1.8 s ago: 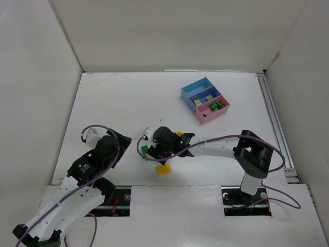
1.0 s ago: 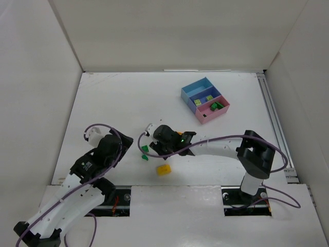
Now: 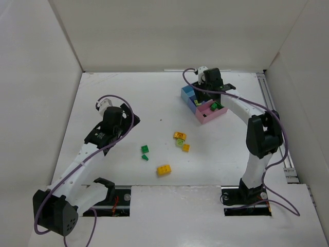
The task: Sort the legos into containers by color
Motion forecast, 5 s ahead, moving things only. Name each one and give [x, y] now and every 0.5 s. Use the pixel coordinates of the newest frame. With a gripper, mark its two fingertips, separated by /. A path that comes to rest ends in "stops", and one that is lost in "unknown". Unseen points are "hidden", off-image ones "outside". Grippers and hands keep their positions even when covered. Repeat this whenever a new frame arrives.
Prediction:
lime green square lego brick: [179, 143] [179, 143] hidden hidden hidden hidden hidden [204, 101] hidden [205, 101] [205, 101]
robot's left gripper: [123, 129]/[138, 117] [123, 130]/[138, 118] [124, 140]/[138, 129] [123, 141]/[137, 130] [123, 142]/[137, 131] [123, 141]/[137, 131] [126, 136]/[141, 126] [127, 125]/[142, 115] [125, 124]/[140, 115] [110, 138]/[122, 123] [106, 143]/[118, 127]
robot's right gripper: [198, 98]/[206, 94] [183, 114]/[191, 107] [174, 147]/[184, 142] [174, 144]/[186, 141] [173, 145]/[183, 142] [175, 142]/[180, 141] [193, 103]/[198, 101] [197, 96]/[207, 94] [175, 113]/[183, 105] [147, 152]/[154, 143] [138, 151]/[147, 144]

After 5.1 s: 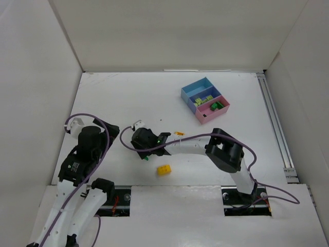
robot's left gripper: [106, 143]/[117, 127] [107, 145]/[119, 129] [117, 144]/[131, 131] [127, 153]/[141, 142] [130, 155]/[145, 145] [119, 138]/[133, 125] [112, 144]/[125, 130] [113, 147]/[126, 132] [122, 143]/[136, 131] [131, 135]/[146, 125] [134, 130]/[149, 121]
robot's right gripper: [141, 152]/[150, 145] [145, 150]/[149, 147] [185, 107]/[191, 106] [213, 105]/[219, 104] [209, 105]/[220, 104] [156, 135]/[162, 124] [144, 164]/[147, 153] [146, 156]/[146, 155] [169, 116]/[170, 115] [215, 107]/[216, 106] [207, 108]/[216, 105]

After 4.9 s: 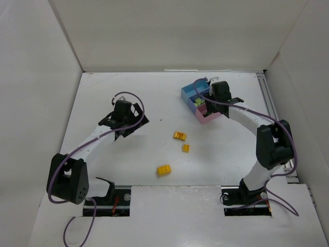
orange-yellow printed lego brick: [179, 136] [179, 136] [179, 136] [180, 136] [180, 135] hidden hidden hidden [194, 91] [199, 89] [200, 89]
robot's left gripper: [134, 130]/[148, 121] [161, 129]/[177, 133] [171, 127]/[182, 139] [172, 129]/[179, 143] [177, 129]/[182, 143] [179, 132]/[182, 138] [174, 115]/[177, 119] [185, 75]/[189, 78] [192, 75]/[197, 79] [184, 76]/[198, 84] [154, 76]/[169, 78]
robot's right gripper: [209, 108]/[218, 106] [211, 108]/[221, 105] [211, 116]/[220, 113] [212, 118]/[222, 115] [213, 119]/[223, 116] [213, 119]/[223, 116] [217, 118]/[227, 115] [223, 114]/[233, 112] [226, 114]/[236, 112] [222, 114]/[232, 112] [184, 137]/[194, 130]

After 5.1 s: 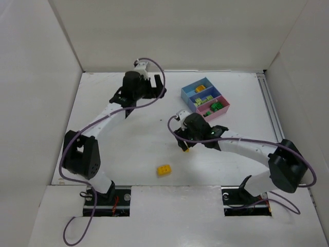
small yellow square lego brick: [186, 148] hidden hidden hidden hidden hidden [192, 92] [191, 93] stops
robot's left gripper: [150, 89]/[166, 89] [135, 124]/[152, 121] [133, 133]/[149, 128] [132, 134]/[149, 129] [135, 138]/[151, 132] [140, 144]/[156, 139] [151, 155]/[169, 155] [156, 163]/[174, 167] [157, 166]/[173, 173] [163, 170]/[169, 173] [167, 161]/[173, 163]
robot's right gripper: [179, 144]/[189, 136] [180, 149]/[190, 143] [180, 153]/[189, 147] [182, 152]/[187, 148] [190, 111]/[196, 109] [196, 85]/[201, 83] [194, 85]/[203, 82] [199, 94]/[209, 90] [198, 99]/[207, 95] [202, 100]/[212, 96] [204, 100]/[213, 97]

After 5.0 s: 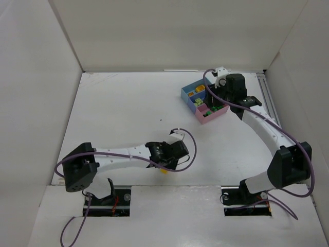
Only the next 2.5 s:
large yellow lego brick: [165, 168] [173, 103] [187, 79] [193, 85] [195, 90] [195, 92]
robot's left gripper: [167, 161]/[173, 163] [173, 86]/[179, 86] [188, 71]/[192, 72] [191, 75]/[199, 77] [183, 75]/[199, 79] [136, 103]/[154, 100]
robot's right gripper: [204, 100]/[213, 97] [235, 97]/[247, 98] [244, 101]/[256, 104] [242, 105]/[254, 107] [239, 104]/[258, 107] [240, 105]/[259, 109]

